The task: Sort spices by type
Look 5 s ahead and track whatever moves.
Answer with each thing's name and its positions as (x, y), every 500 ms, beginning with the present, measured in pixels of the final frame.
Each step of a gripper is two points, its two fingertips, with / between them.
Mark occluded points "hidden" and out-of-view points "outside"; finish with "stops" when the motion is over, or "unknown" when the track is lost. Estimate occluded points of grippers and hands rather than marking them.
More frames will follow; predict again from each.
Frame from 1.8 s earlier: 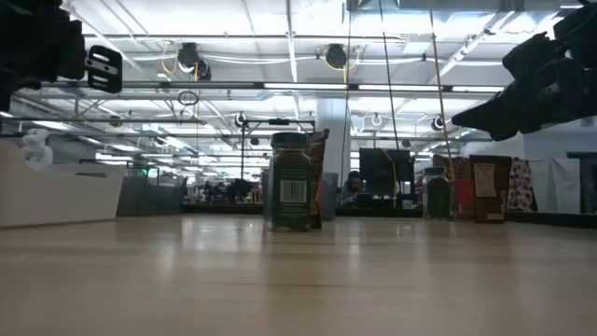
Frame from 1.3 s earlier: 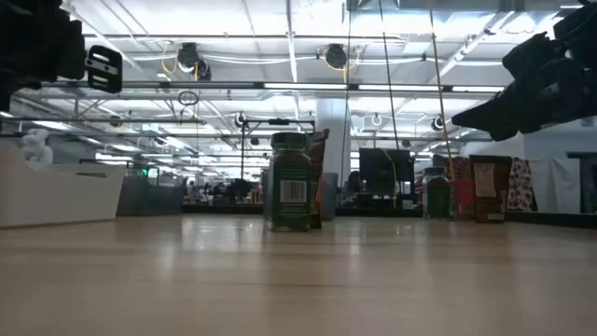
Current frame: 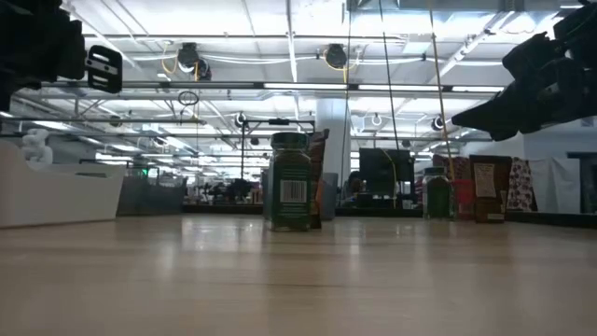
robot's left gripper: (75, 26)/(64, 21) (75, 26)/(64, 21) (77, 26)/(66, 21) outside outside outside outside (202, 17)/(203, 6) (214, 35)/(216, 20) (215, 38)/(217, 23) (218, 33)/(220, 19)
robot's right gripper: (454, 121)/(454, 121) (454, 122)/(454, 122) (448, 72)/(448, 72) outside outside (441, 33)/(439, 36) (470, 107)/(466, 108) (484, 120)/(474, 120) (504, 142)/(485, 143) (509, 178)/(492, 175) (498, 186)/(491, 183)

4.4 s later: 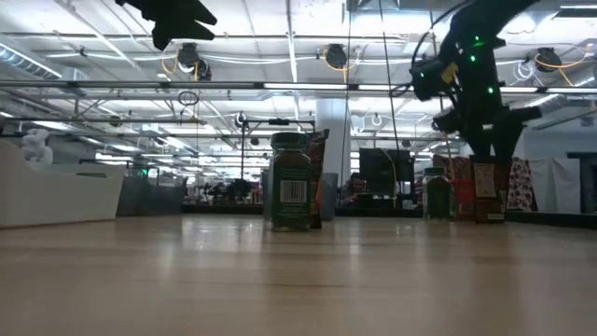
brown spice pouch with pale label: (490, 189) (490, 189) (490, 175) (468, 139) (399, 95) (340, 104) (331, 137) (322, 170) (318, 184) stops
robot's right gripper: (505, 171)/(489, 168) (500, 186)/(489, 183) (498, 185)/(498, 185) (470, 134)/(470, 134) (398, 82)/(398, 82) (322, 111)/(322, 111) (308, 156)/(308, 156) (314, 164)/(314, 164) (321, 176)/(321, 176) (320, 175)/(320, 175) (314, 153)/(314, 154)

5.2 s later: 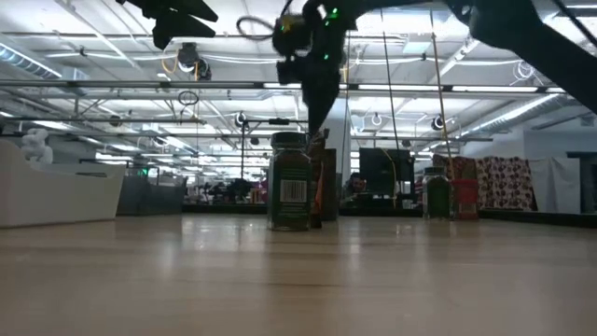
robot's left gripper: (216, 36)/(218, 21) (216, 36)/(218, 21) (220, 34)/(222, 18) (257, 31)/(257, 13) (282, 56)/(281, 37) (297, 66)/(297, 48) (298, 64)/(298, 46) (299, 63)/(299, 45) (301, 56)/(301, 38) stops
robot's right gripper: (315, 132)/(314, 133) (305, 86)/(308, 92) (350, 38)/(349, 47) (484, 22)/(485, 33) outside outside outside outside outside outside outside

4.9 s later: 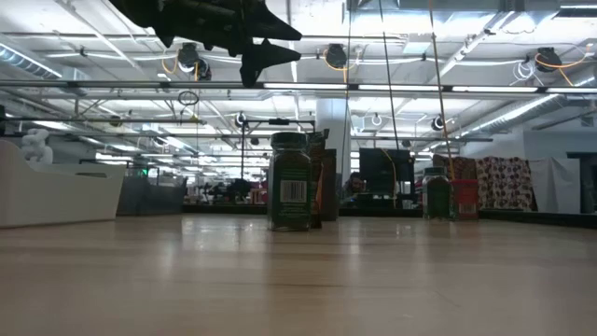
dark reddish-brown spice package: hidden hidden hidden hidden hidden hidden hidden (317, 128) (322, 153) (322, 157) (323, 160)
robot's left gripper: (301, 56)/(301, 37) (301, 56)/(301, 37) (301, 56)/(301, 37) (301, 56)/(301, 37) (300, 57)/(301, 37) (252, 61)/(257, 46) (235, 62)/(241, 49) (237, 69)/(244, 57) stops
robot's right gripper: outside outside outside outside (563, 80)/(564, 81) (373, 75)/(373, 75) (305, 98)/(305, 98) (307, 149)/(307, 149) (307, 169)/(307, 169) stops

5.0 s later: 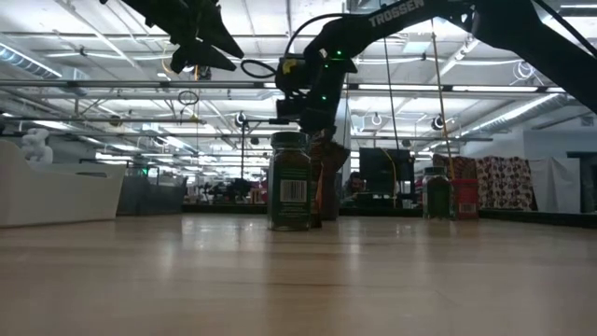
robot's left gripper: (237, 69)/(244, 57) (237, 70)/(244, 57) (237, 70)/(244, 57) (237, 69)/(244, 57) (237, 69)/(244, 58) (237, 71)/(244, 59) (266, 97)/(274, 87) (281, 122)/(290, 114) (275, 139)/(285, 133) (284, 161)/(294, 155) (287, 168)/(291, 166)
robot's right gripper: (308, 171)/(308, 172) (308, 172)/(308, 172) (307, 168)/(307, 168) (317, 150)/(317, 150) (305, 147)/(305, 147) (300, 142)/(300, 142) (321, 89)/(321, 89) (357, 42)/(357, 42) (373, 40)/(373, 40) stops

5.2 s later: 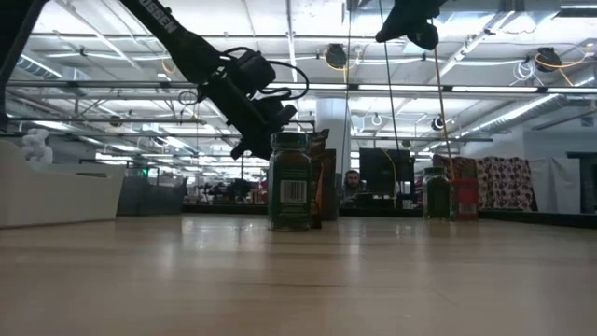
robot's left gripper: (290, 167)/(290, 166) (290, 166)/(290, 166) (299, 153)/(299, 153) (303, 149)/(303, 149) (311, 146)/(311, 146) (310, 147)/(312, 146) (310, 147)/(312, 145) (308, 129)/(310, 127) (289, 104)/(294, 94) (268, 71)/(271, 51) (225, 66)/(230, 41)
robot's right gripper: (377, 40)/(377, 40) (377, 40)/(377, 40) (377, 40)/(377, 40) (375, 38)/(375, 38) (367, 28)/(367, 28) (370, 32)/(370, 32) (374, 36)/(374, 36) (373, 36)/(374, 37) (373, 33)/(374, 39) (361, 34)/(363, 41) (351, 26)/(351, 34)

